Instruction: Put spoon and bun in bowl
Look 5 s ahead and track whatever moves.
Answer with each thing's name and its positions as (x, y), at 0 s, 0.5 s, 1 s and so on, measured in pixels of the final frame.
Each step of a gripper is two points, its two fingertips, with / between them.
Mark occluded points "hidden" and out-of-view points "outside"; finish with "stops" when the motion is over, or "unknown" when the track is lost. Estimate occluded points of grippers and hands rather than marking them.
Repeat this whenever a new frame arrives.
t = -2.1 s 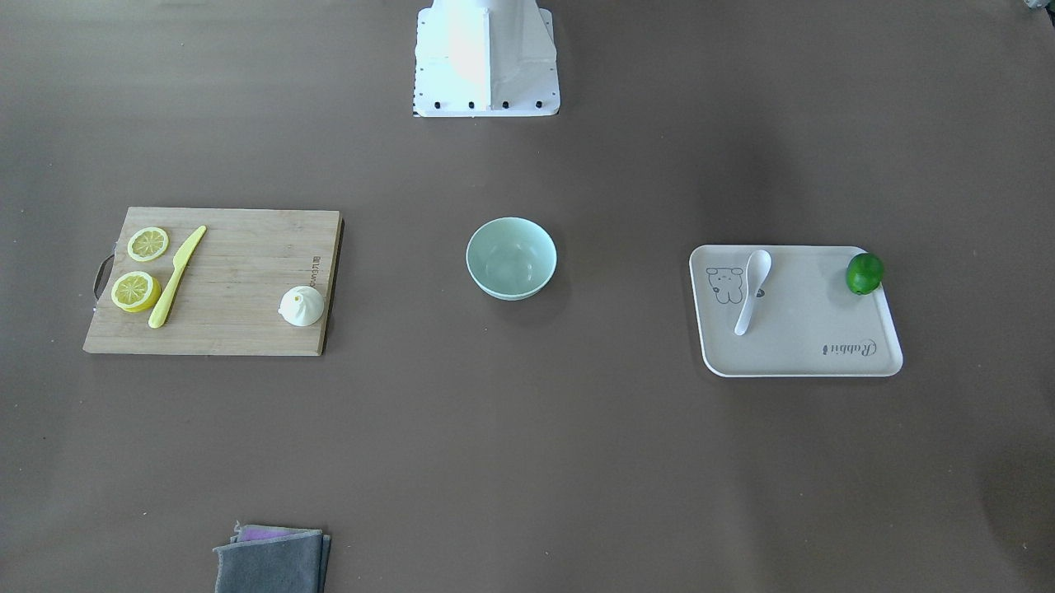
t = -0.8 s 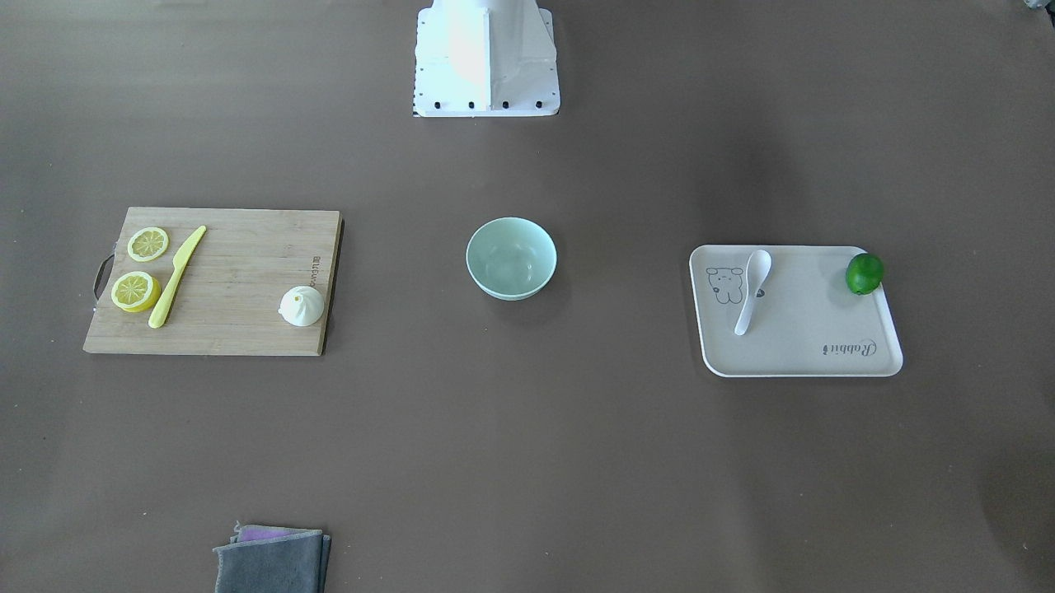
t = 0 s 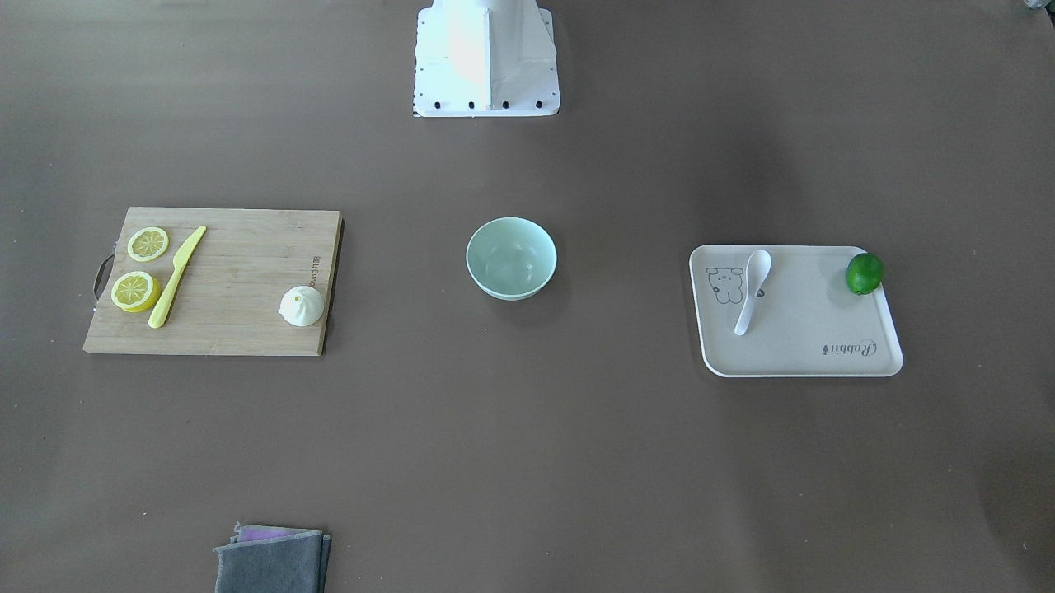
robot's left gripper: outside outside outside outside/(997, 238) (938, 283)/(874, 258) (825, 294)/(770, 264) (794, 313)/(741, 284) (779, 320)/(728, 294) (772, 322)/(727, 299) (759, 318)/(733, 305) (751, 314)/(734, 305)
robot's right gripper: outside outside outside outside outside outside outside outside (6, 259)/outside (28, 257)/outside (55, 255)/outside

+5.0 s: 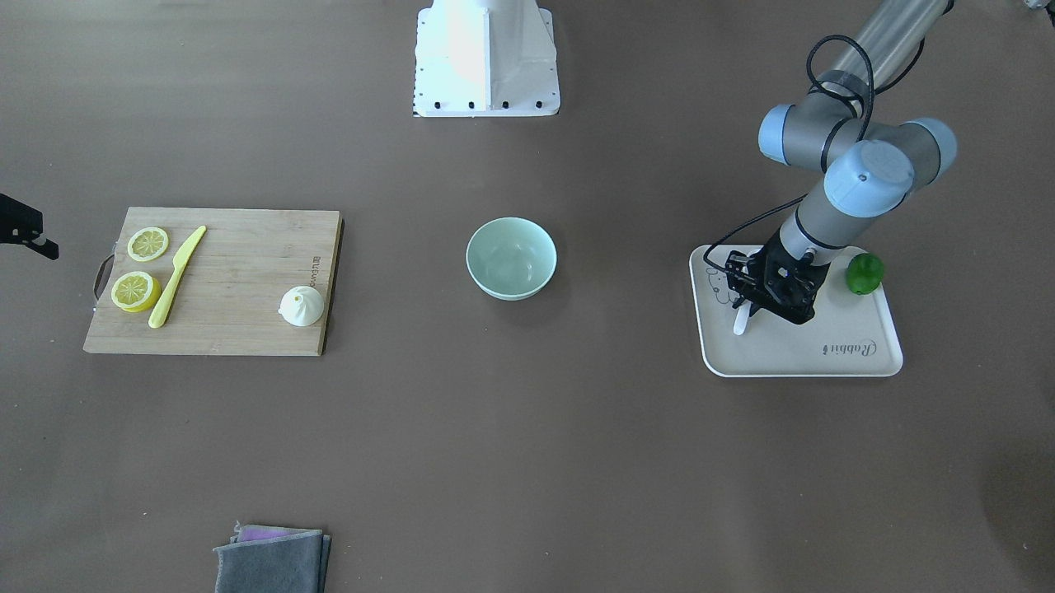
white spoon: (752, 290) (768, 292) (789, 299) (771, 297) (711, 285) (652, 273) (586, 266) (529, 275) (509, 277) stops
white bun: (302, 305) (302, 305) (302, 305) (302, 305) (302, 305) (302, 305) (304, 300) (314, 296) (327, 289) (357, 281) (387, 272)
robot's left gripper: (751, 314)/(735, 306) (755, 308)/(746, 303) (786, 323)/(775, 318) (793, 332)/(782, 328) (724, 323)/(712, 319) (658, 303)/(647, 299) (592, 289)/(581, 285) (525, 296)/(515, 293) (508, 288)/(498, 285) (508, 281)/(492, 277) (584, 307)/(524, 284)
robot's right gripper: (54, 255)/outside (108, 255)/(45, 282) (253, 271)/(190, 288) (332, 292)/(271, 306) (336, 301)/(282, 313) (317, 305)/(293, 310) (305, 300)/(293, 303) (316, 298)/(309, 300) (323, 293)/(316, 294) (326, 291)/(319, 292) (374, 277)/(367, 279)

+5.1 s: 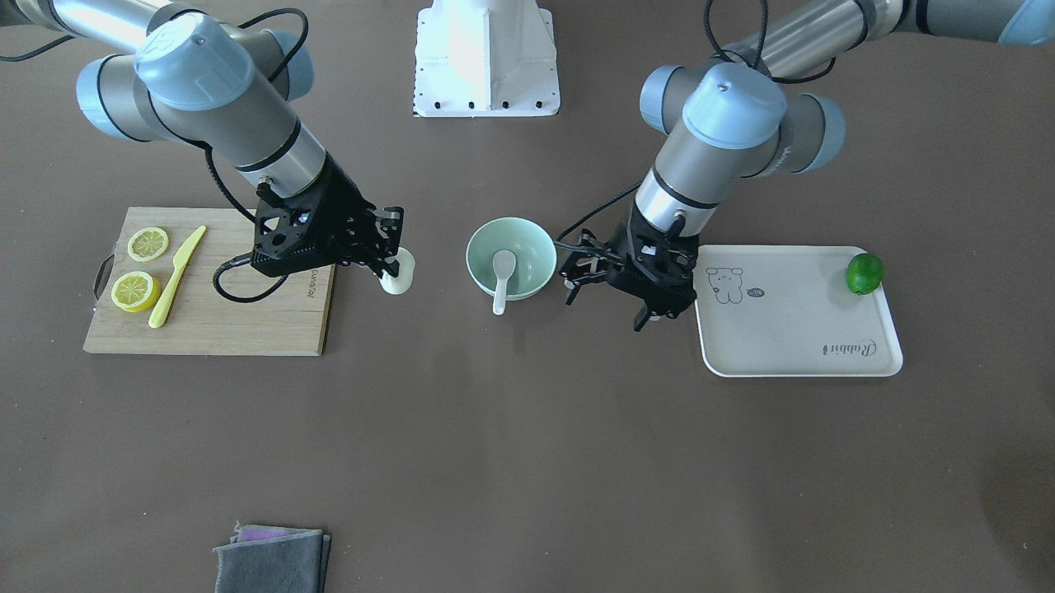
white bun: (394, 270) (469, 261) (507, 253) (521, 252) (527, 271) stops
robot's left gripper: (627, 324)/(566, 300) (796, 376)/(723, 359) (883, 376)/(806, 364) (1003, 345)/(923, 337) outside/(1001, 319) outside outside outside outside outside outside
robot's right gripper: (394, 274)/(386, 275) (472, 266)/(465, 267) (517, 251)/(510, 252) (523, 247)/(515, 248) (483, 243)/(436, 258) (306, 277)/(239, 292) (36, 290)/outside outside outside stops

